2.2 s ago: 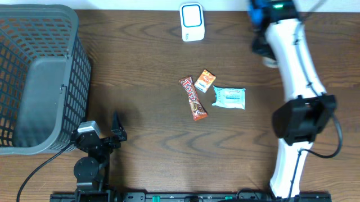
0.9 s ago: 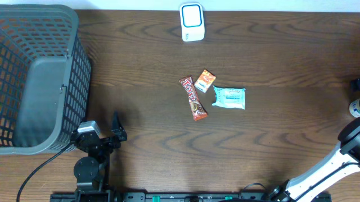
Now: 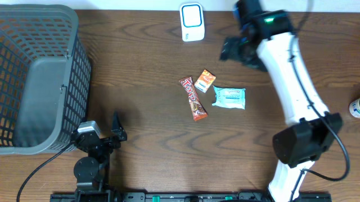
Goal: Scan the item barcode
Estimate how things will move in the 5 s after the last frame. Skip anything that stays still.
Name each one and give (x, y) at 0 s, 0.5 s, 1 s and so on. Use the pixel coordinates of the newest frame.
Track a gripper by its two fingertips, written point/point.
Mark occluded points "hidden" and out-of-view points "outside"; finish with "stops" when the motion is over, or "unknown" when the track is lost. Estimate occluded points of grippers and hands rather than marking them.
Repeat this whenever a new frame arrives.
light blue wipes packet: (229, 98) (229, 98) (229, 98) hidden (218, 100) (210, 94) (200, 90) (196, 90) (194, 101) (195, 109) (196, 109)
robot's right gripper: (225, 60)/(254, 67) (210, 79)/(238, 82) (209, 92)/(235, 95) (210, 96)/(227, 97) (220, 102)/(220, 102) (207, 83)/(207, 83) (201, 86)/(201, 86) (199, 87)/(199, 87) (196, 100)/(197, 100) (211, 97)/(217, 102) (195, 91)/(207, 87)

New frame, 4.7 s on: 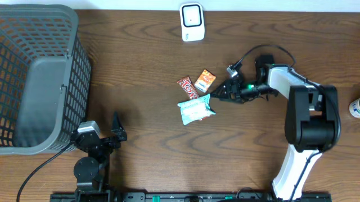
light blue wipes packet: (196, 109) (196, 109) (196, 109) (195, 112) (198, 111) (205, 100) (198, 108) (196, 110) (194, 112) (188, 111) (183, 103)
red candy bar: (194, 99) (194, 99) (194, 99) (193, 102) (197, 101) (210, 90) (214, 98) stops
small orange packet: (205, 81) (206, 79) (208, 77) (208, 77) (208, 77) (210, 76) (208, 76) (207, 76) (210, 74) stops
robot's right gripper: (211, 94)/(220, 97) (189, 96)/(201, 92) (199, 101)/(206, 99) (196, 105)/(197, 104) (202, 101)/(202, 101) (209, 92)/(212, 92) (189, 98)/(208, 96) (182, 103)/(199, 95) (190, 113)/(202, 107) (192, 110)/(192, 110) (185, 100)/(185, 100)

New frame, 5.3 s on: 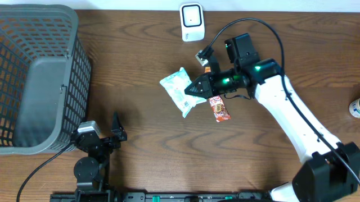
light blue wipes packet: (182, 92) (189, 53) (193, 12) (189, 8) (179, 13) hidden (305, 72) (327, 91) stops
robot's right gripper: (187, 91)/(187, 91) (204, 72)/(204, 72) (201, 10)/(201, 10) (191, 5)/(191, 5) (182, 16)/(182, 16) (224, 29)/(224, 29) (319, 80)/(319, 80) (301, 76)/(330, 76) (210, 78)/(226, 71) (200, 95)/(212, 87) (203, 100)/(216, 91)

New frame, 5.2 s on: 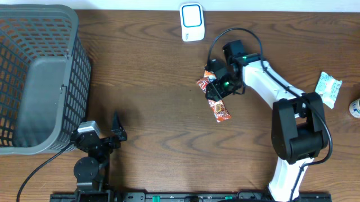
red candy bar: (214, 100) (211, 100) (227, 92) hidden hidden (198, 113) (199, 118) (199, 120) (199, 122) stops
robot's right gripper: (207, 96)/(219, 89) (209, 98)/(209, 98) (224, 93)/(224, 93) (231, 87)/(231, 87) (200, 108)/(207, 102) (183, 120)/(191, 113) (195, 99)/(195, 99) (194, 110)/(194, 110) (193, 131)/(193, 131) (196, 117)/(209, 111) (194, 128)/(205, 122)

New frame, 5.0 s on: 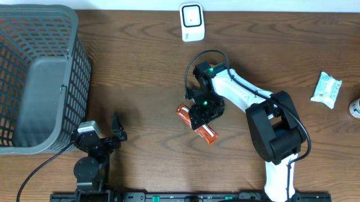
red candy bar: (197, 123) (191, 131) (192, 106) (196, 94) (197, 95) (198, 98) (198, 100) (202, 99) (207, 97) (210, 95) (210, 95)
robot's right gripper: (194, 128)/(205, 122) (195, 139)/(195, 139) (195, 107)/(195, 107) (200, 97)/(200, 97) (195, 106)/(211, 93) (193, 103)/(219, 105) (201, 118)/(221, 109) (224, 104)/(229, 103) (205, 89)/(230, 101) (209, 89)/(223, 109) (217, 81)/(225, 99)

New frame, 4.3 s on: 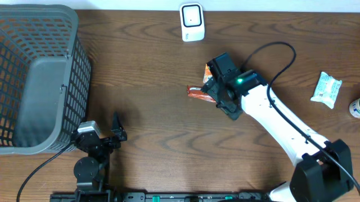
red candy bar: (210, 95) (210, 95) (210, 95) (209, 89) (208, 77) (207, 66) (200, 40) (192, 11) (189, 8) (187, 6) (185, 4)
small orange packet: (211, 74) (211, 74) (211, 74) (211, 73) (209, 70) (208, 68) stops
robot's right gripper: (209, 90)/(229, 109) (214, 88)/(223, 106) (211, 83)/(217, 100) (212, 85)/(216, 100) (209, 84)/(209, 84) (210, 64)/(210, 64) (205, 40)/(205, 40) (194, 8)/(194, 8) outside outside (186, 7)/(186, 7)

